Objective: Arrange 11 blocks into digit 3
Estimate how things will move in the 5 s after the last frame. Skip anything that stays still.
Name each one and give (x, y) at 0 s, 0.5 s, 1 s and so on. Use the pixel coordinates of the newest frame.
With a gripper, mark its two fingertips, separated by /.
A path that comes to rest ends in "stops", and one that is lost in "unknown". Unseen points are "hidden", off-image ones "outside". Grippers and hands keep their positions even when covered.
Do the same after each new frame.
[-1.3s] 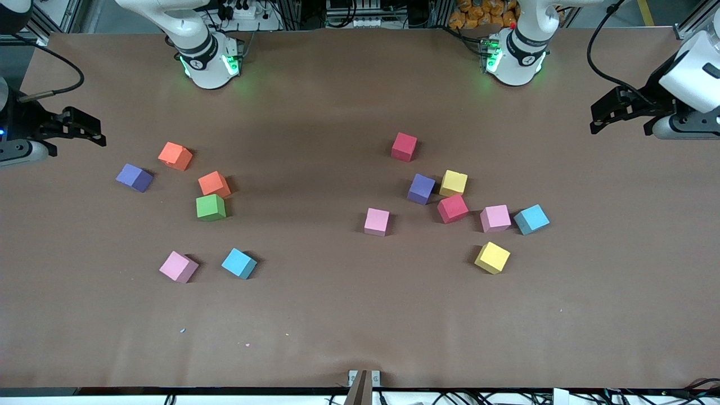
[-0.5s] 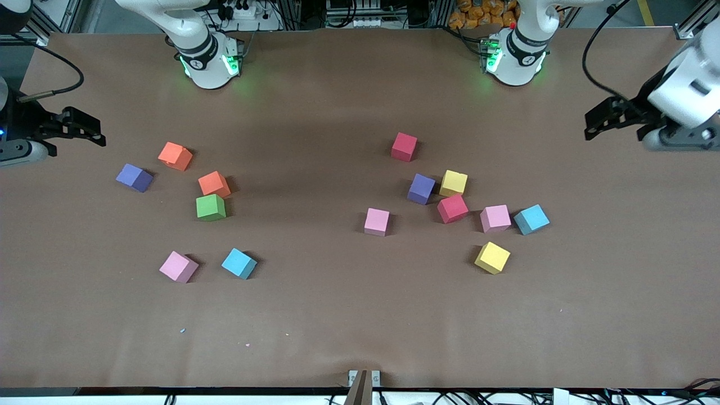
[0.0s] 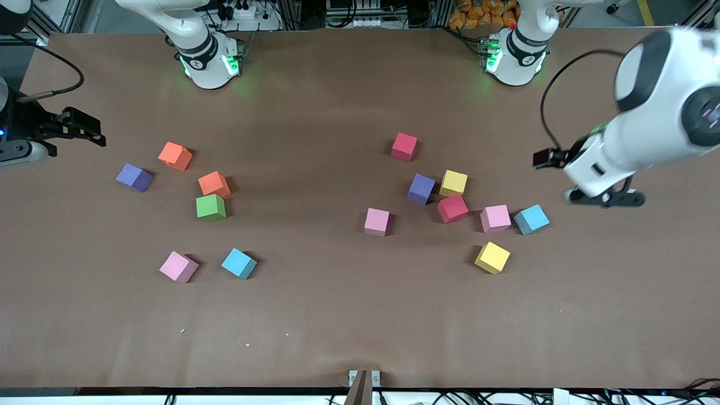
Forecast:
pink cube: (495, 218) (495, 218) (495, 218) (495, 218) hidden hidden hidden hidden (349, 140) (338, 133) (338, 133)
robot's left gripper: (539, 167)/(579, 168) (516, 192)/(551, 193) (500, 213)/(532, 212) (482, 217)/(512, 215) (479, 217)/(508, 215) (485, 225)/(504, 224) (443, 203)/(464, 202) (378, 160)/(398, 159) (338, 138)/(356, 137) (330, 129)/(347, 129) (331, 130)/(348, 130)
robot's right gripper: (59, 152)/(103, 142) (59, 152)/(103, 142) (58, 152)/(102, 142) (47, 152)/(90, 145) (51, 152)/(94, 144) (58, 153)/(101, 144) (66, 159)/(108, 151) (87, 183)/(126, 175) (92, 189)/(127, 170) (89, 203)/(117, 171) (78, 208)/(96, 169)

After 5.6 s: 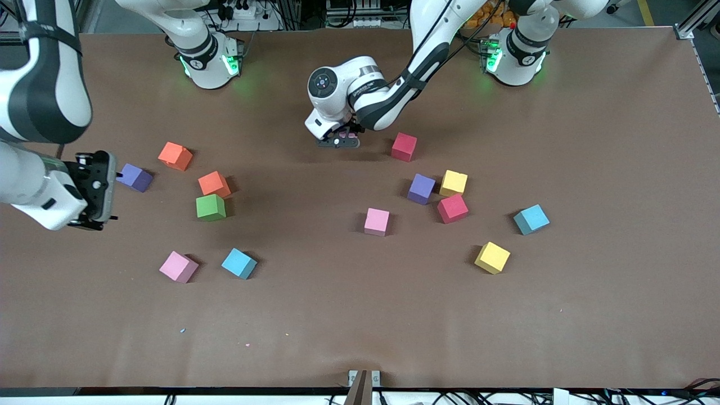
pink cube: (377, 222) (377, 222) (377, 222) (377, 222) (377, 222) (377, 222) (377, 222) (377, 222) (376, 224) (375, 226) (371, 208)
robot's left gripper: (338, 134)/(354, 134) (342, 133)/(359, 132) (333, 132)/(360, 131) (346, 155)/(376, 151) (372, 186)/(401, 175) (388, 220)/(407, 196) (379, 232)/(388, 203) (378, 240)/(380, 212) (379, 241)/(380, 213) (377, 239)/(378, 221) (376, 234)/(377, 216)
robot's right gripper: (114, 216)/(119, 177) (151, 228)/(153, 191) (178, 235)/(179, 203) (188, 228)/(187, 199) (196, 226)/(194, 198) (201, 225)/(199, 198) (202, 225)/(199, 198) (206, 224)/(199, 198) (194, 229)/(185, 203) (202, 224)/(193, 199) (217, 221)/(209, 196)

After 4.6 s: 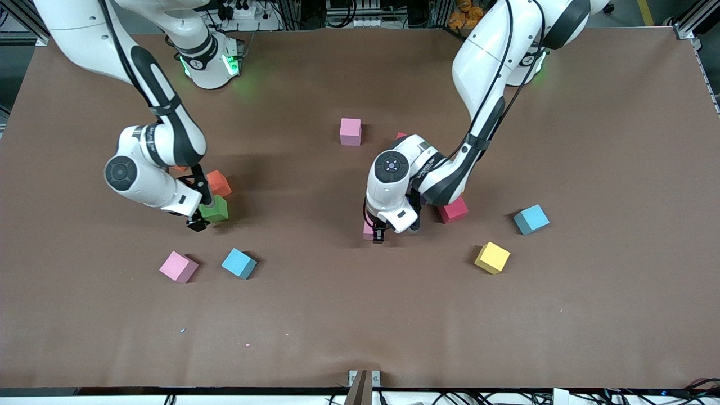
pink cube: (375, 226) (370, 203) (368, 180) (374, 163) (376, 154) (372, 138) (370, 134) stops
green cube: (214, 208) (214, 208) (215, 209) (212, 213) (214, 214) (236, 196) (270, 173) (299, 147) (312, 135) (321, 130) (323, 130)
robot's left gripper: (377, 238)/(378, 221) (375, 228)/(376, 210) (371, 189)/(372, 173) (378, 174)/(378, 158) (379, 163)/(377, 148) (373, 146)/(373, 132) (373, 144)/(373, 129) (372, 142)/(372, 128) (373, 142)/(373, 124) (375, 139)/(377, 115) (390, 154)/(390, 128)
robot's right gripper: (206, 223)/(197, 197) (217, 221)/(209, 196) (217, 217)/(212, 201) (214, 221)/(209, 206) (212, 224)/(208, 207) (236, 204)/(234, 186) (270, 181)/(270, 163) (299, 155)/(301, 139) (315, 134)/(318, 119) (322, 132)/(324, 117) (323, 137)/(325, 122)

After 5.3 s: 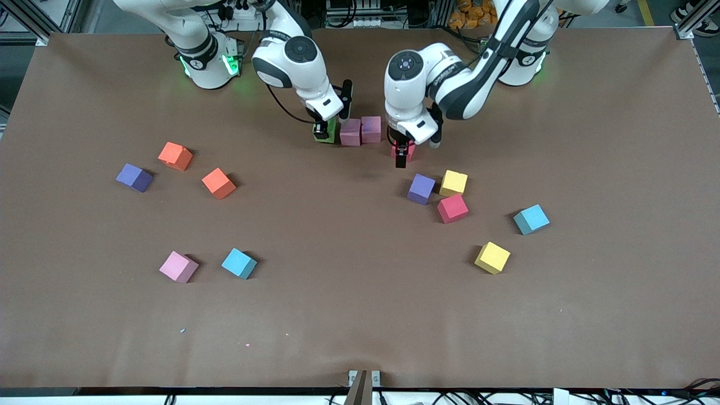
red cube: (404, 146) (404, 146) (404, 146) (404, 146) (403, 147) (400, 152) (396, 157) (386, 167) (374, 176) (358, 172) (341, 168)
robot's left gripper: (401, 166)/(402, 140) (398, 163)/(406, 138) (390, 155)/(400, 131) (396, 155)/(406, 131) (397, 157)/(406, 133) (400, 159)/(406, 141) (391, 166)/(399, 152) (379, 177)/(390, 165) (368, 182)/(382, 173) (348, 178)/(364, 172) (330, 173)/(346, 170)
robot's right gripper: (325, 137)/(327, 123) (330, 135)/(332, 121) (332, 137)/(334, 122) (333, 139)/(335, 125) (334, 142)/(335, 127) (333, 148)/(335, 124) (326, 149)/(330, 125) (324, 148)/(328, 124) (293, 175)/(297, 149) (251, 213)/(264, 186) (222, 249)/(242, 221)

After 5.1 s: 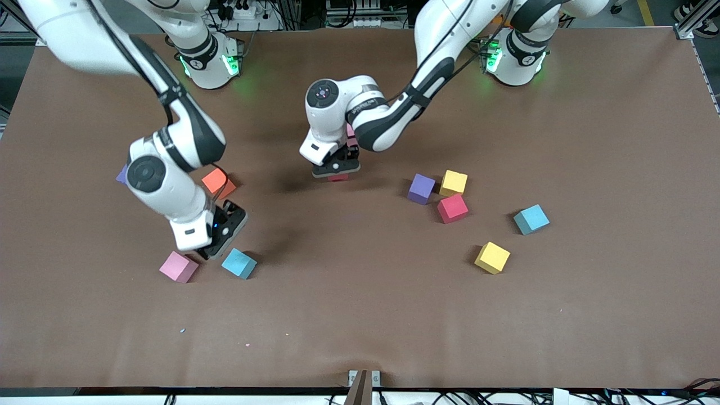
red cube: (339, 168) (335, 159) (334, 154) stops
robot's left gripper: (328, 170)/(345, 168) (323, 159)/(339, 157) (324, 156)/(340, 155) (325, 157)/(341, 156) (324, 155)/(340, 154) (317, 156)/(344, 154) (315, 160)/(344, 158) (366, 194)/(391, 177) (402, 200)/(419, 177) (417, 201)/(429, 176) (419, 205)/(431, 181)
robot's right gripper: (219, 253)/(240, 226) (222, 267)/(242, 240) (217, 282)/(236, 255) (230, 288)/(249, 261) (230, 291)/(248, 264) (227, 285)/(245, 258) (220, 279)/(238, 251) (222, 274)/(239, 246) (226, 274)/(243, 246) (227, 275)/(244, 248) (233, 270)/(243, 255)

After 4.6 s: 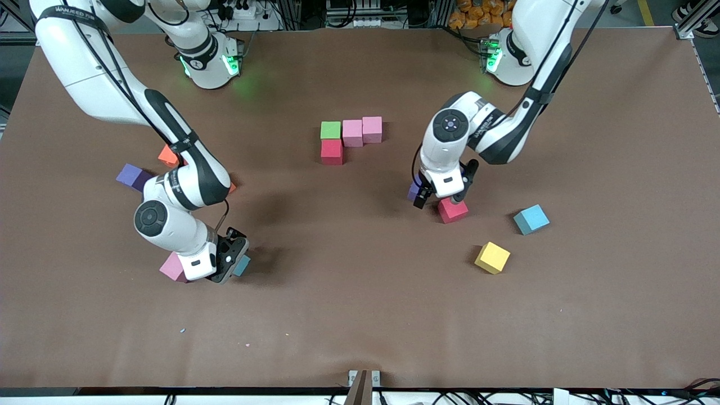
light blue cube: (234, 261) hidden hidden hidden hidden (327, 172) (330, 169) stops
purple cube: (421, 189) (422, 192) (422, 195) (425, 200) (435, 216) (438, 219) (437, 219) (435, 219) (434, 219) (427, 218) (394, 209)
robot's left gripper: (421, 204)/(432, 179) (418, 204)/(429, 180) (419, 204)/(428, 184) (425, 215)/(431, 198) (437, 229)/(441, 211) (441, 231)/(444, 213) (440, 230)/(442, 212) (438, 231)/(441, 213) (437, 231)/(439, 213) (432, 230)/(433, 211) (400, 219)/(399, 201)
robot's right gripper: (228, 274)/(244, 249) (235, 269)/(245, 255) (261, 248)/(274, 237) (294, 214)/(310, 209) (314, 188)/(330, 186) (321, 177)/(337, 175) (322, 176)/(338, 175) (323, 173)/(338, 171) (324, 172)/(339, 170) (310, 180)/(339, 177) (276, 205)/(307, 202)

